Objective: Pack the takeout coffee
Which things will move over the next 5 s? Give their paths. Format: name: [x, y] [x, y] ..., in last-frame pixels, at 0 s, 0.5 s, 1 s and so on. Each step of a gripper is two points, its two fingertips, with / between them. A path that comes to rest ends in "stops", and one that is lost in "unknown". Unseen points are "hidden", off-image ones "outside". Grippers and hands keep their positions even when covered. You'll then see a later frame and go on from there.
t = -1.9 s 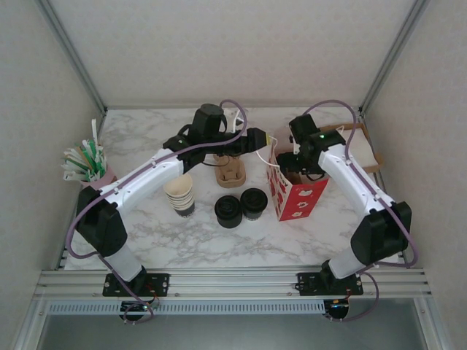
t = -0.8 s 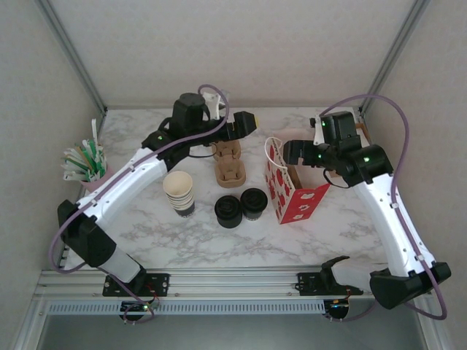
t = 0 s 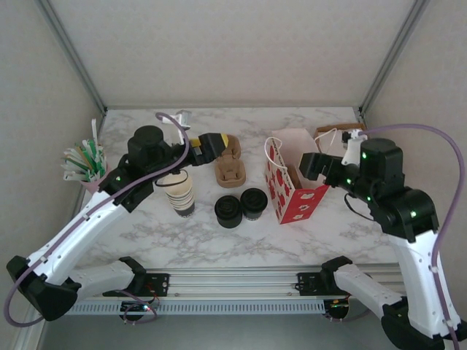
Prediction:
robot's left gripper: [208, 141]/[225, 137] [206, 163]/[223, 159] [205, 161]/[223, 153] [197, 154]/[216, 149] [185, 158]/[204, 150] [172, 163]/[190, 153] stops
robot's right gripper: [304, 158]/[332, 162] [301, 183]/[326, 189] [295, 188]/[317, 193] [276, 189]/[294, 191] [236, 195]/[260, 188] [229, 192]/[257, 181] [240, 195]/[264, 185] [244, 201]/[267, 192] [242, 205]/[263, 196] stops

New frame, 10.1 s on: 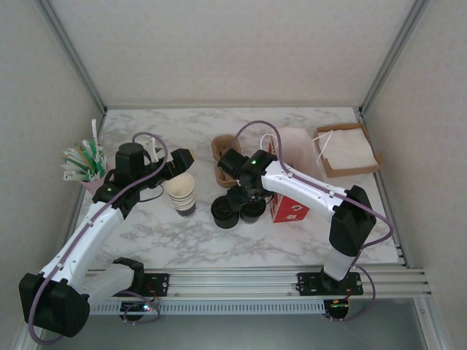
robot's right gripper: [239, 204]/[261, 194] [241, 205]/[261, 196] [249, 206]/[254, 204] [248, 209]/[250, 208] [248, 210]/[250, 209] [249, 208]/[252, 207] [251, 208]/[254, 207] [252, 209]/[254, 208] [252, 209]/[254, 208] [244, 198]/[258, 193] [239, 194]/[265, 191]

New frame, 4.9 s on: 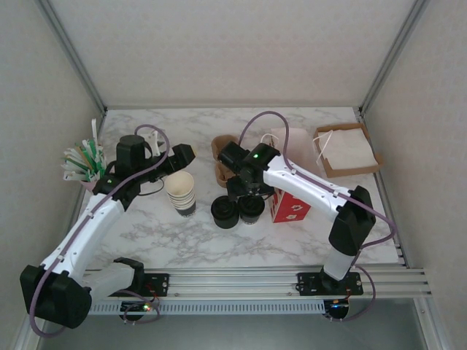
robot's right gripper: [238, 195]/[262, 191] [241, 195]/[265, 196] [240, 199]/[263, 200] [241, 200]/[264, 201] [243, 200]/[266, 202] [242, 202]/[264, 204] [243, 202]/[263, 204] [241, 202]/[263, 203] [242, 203]/[261, 202] [242, 204]/[261, 201] [236, 197]/[256, 193]

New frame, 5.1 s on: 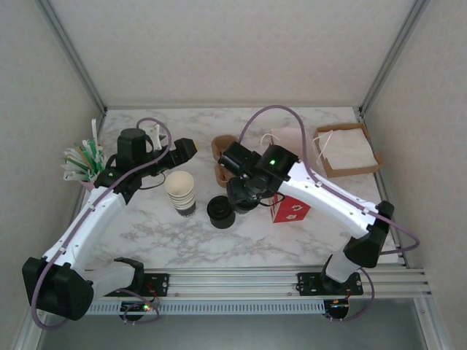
black lidded coffee cup: [245, 198] [250, 187] [277, 174] [301, 161] [311, 154] [304, 152] [300, 163] [299, 172] [298, 175] [297, 177] [296, 179]
robot's left gripper: [179, 154]/[195, 146] [179, 148]/[195, 140] [188, 143]/[204, 136] [196, 138]/[213, 131] [217, 135]/[234, 131] [225, 137]/[242, 132] [228, 137]/[244, 133] [229, 137]/[245, 133] [229, 137]/[245, 133] [236, 140]/[251, 137] [241, 141]/[254, 138]
robot's right gripper: [237, 195]/[256, 191] [247, 183]/[268, 180] [271, 171]/[291, 169] [307, 164]/[329, 164] [307, 152]/[330, 153] [301, 146]/[323, 149] [295, 158]/[317, 159] [295, 167]/[316, 167] [292, 172]/[312, 171] [292, 176]/[312, 175] [290, 177]/[309, 176]

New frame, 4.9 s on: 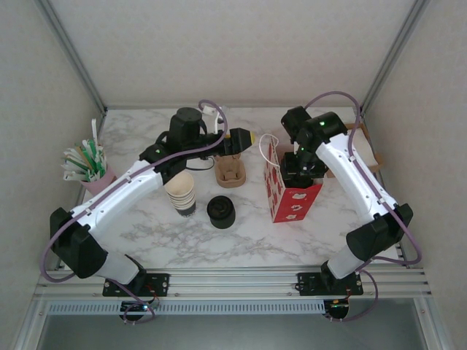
robot's left gripper: [240, 140]/[254, 138] [242, 142]/[255, 139] [243, 141]/[254, 139] [247, 144]/[256, 143] [252, 149]/[260, 148] stops

